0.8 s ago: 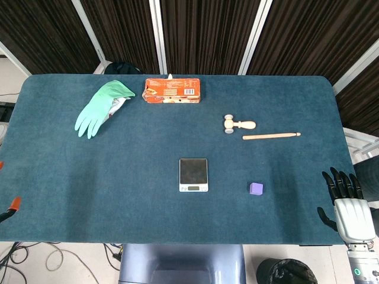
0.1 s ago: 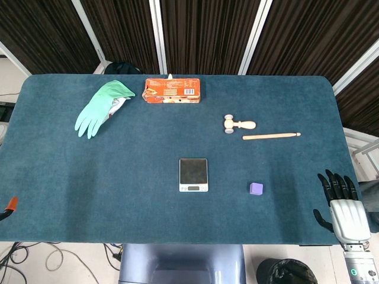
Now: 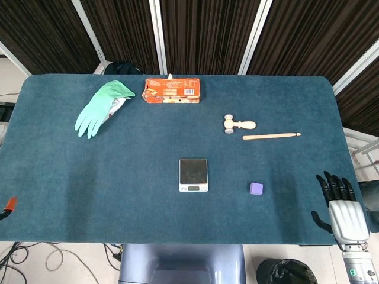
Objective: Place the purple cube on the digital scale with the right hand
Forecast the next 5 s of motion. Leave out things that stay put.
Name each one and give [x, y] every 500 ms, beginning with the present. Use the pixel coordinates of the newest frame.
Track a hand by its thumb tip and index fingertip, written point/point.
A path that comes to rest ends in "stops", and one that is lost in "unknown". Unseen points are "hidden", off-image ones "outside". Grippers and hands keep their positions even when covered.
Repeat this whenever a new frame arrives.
purple cube: [256, 189] [256, 189] [256, 189] [256, 189] [256, 189] [255, 188] [245, 183] [225, 175] [199, 172] [195, 173] [194, 173]
right robot hand: [313, 212]/[317, 176] [288, 202]/[285, 167] [270, 201]/[266, 167] [262, 200]/[259, 173] [258, 197]/[256, 179] [255, 194]/[254, 180] [244, 188]/[243, 175] [225, 181]/[223, 167] [198, 178]/[196, 163] [195, 179]/[190, 154] [217, 181]/[209, 147]

